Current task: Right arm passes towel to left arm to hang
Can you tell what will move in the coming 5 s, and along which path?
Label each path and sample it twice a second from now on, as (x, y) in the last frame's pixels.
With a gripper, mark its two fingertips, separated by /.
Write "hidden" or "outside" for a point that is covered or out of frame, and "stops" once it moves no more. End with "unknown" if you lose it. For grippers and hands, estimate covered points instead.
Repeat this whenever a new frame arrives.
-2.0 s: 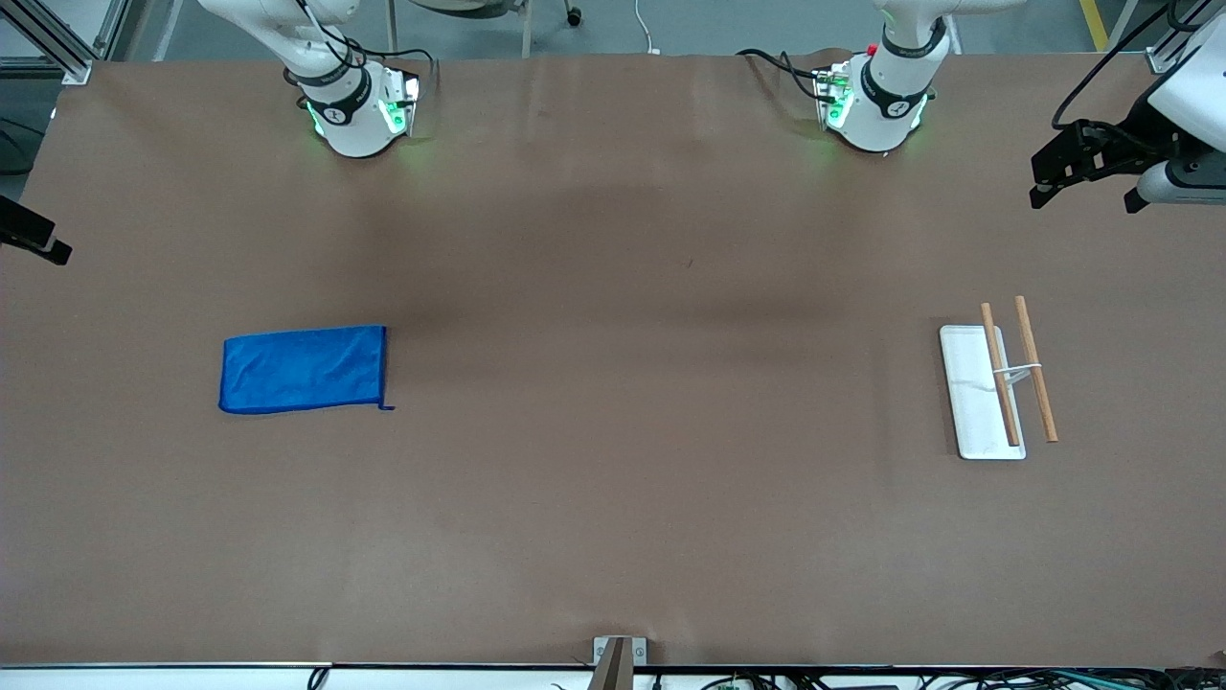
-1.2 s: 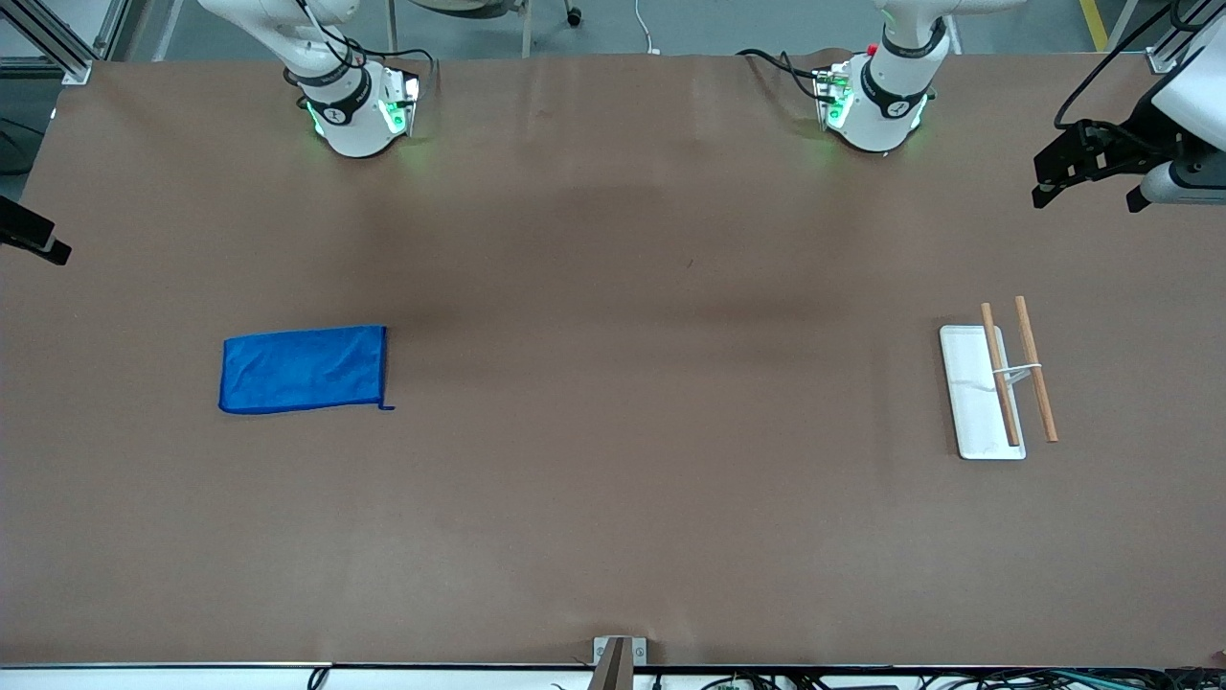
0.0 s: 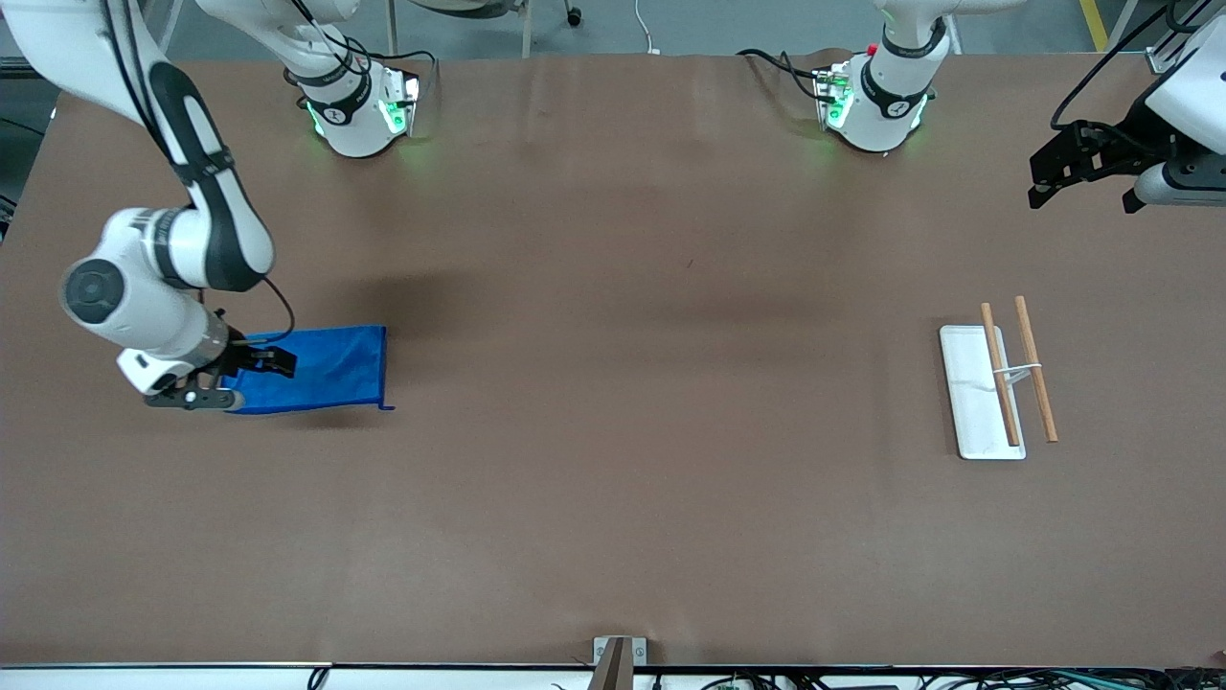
blue towel: (305, 370) (305, 370) (304, 370) (303, 371) (303, 372) (308, 366) (301, 370) (459, 356) (584, 336) (649, 314) (666, 307)
robot's left gripper: (1034, 202)/(1121, 207) (1034, 203)/(1120, 207) (1034, 203)/(1120, 207) (1034, 203)/(1120, 207) (1034, 203)/(1120, 207) (1035, 193)/(1119, 197) (975, 225)/(1028, 240) (825, 277)/(855, 300) (759, 312)/(760, 329) (712, 330)/(703, 341) (697, 325)/(683, 332)
robot's right gripper: (234, 370)/(286, 371) (257, 367)/(306, 367) (253, 370)/(299, 369) (262, 373)/(305, 372) (277, 374)/(292, 374) (266, 363)/(268, 363) (284, 367)/(287, 367) (459, 353)/(462, 353) (578, 334)/(580, 334) (648, 308)/(650, 308) (658, 301)/(660, 301)

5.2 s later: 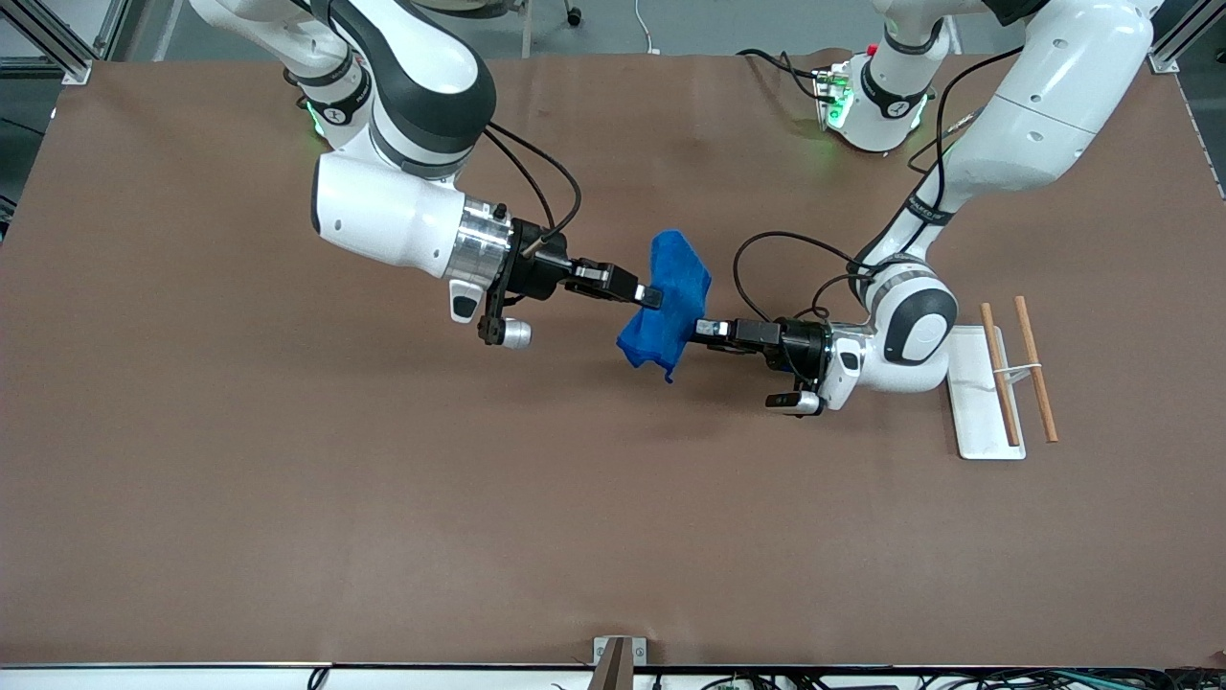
blue towel: (667, 307) (667, 307) (703, 326) (740, 346) (783, 350) (831, 337) (902, 354) (952, 361) (995, 364) (1032, 366) (1047, 364)
robot's left gripper: (696, 326)/(683, 332) (693, 323)/(683, 327) (692, 329)/(691, 330) (728, 338)/(727, 338) (798, 329)/(798, 329) (877, 327)/(878, 326) (938, 330)/(939, 329) (1016, 336)/(1017, 335) (1066, 352)/(1068, 351) (1104, 360)/(1105, 359) (1138, 352)/(1139, 351)
robot's right gripper: (659, 301)/(661, 301) (660, 301)/(661, 301) (660, 300)/(662, 301) (644, 303)/(656, 304) (459, 336)/(497, 339) (213, 343)/(274, 356) (56, 289)/(127, 300) outside/(63, 249) outside/(57, 250) stops

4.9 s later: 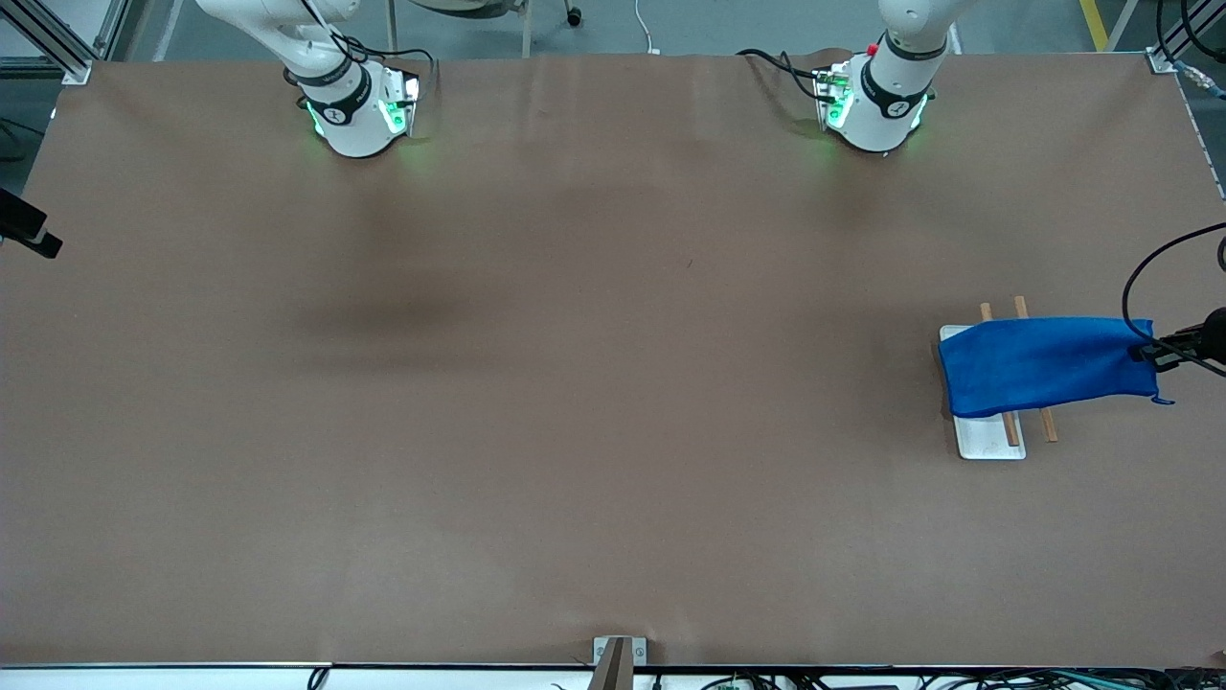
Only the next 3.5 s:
blue towel: (1048, 364) (1042, 364) (1005, 368) stops
robot's left gripper: (1133, 354)/(1134, 353) (1126, 357)/(1130, 354) (1124, 364)/(1163, 349) (1158, 363)/(1214, 344) (1141, 355)/(1210, 344) (1092, 335)/(1171, 333) (1074, 292)/(1158, 292) (1053, 229)/(1140, 227)

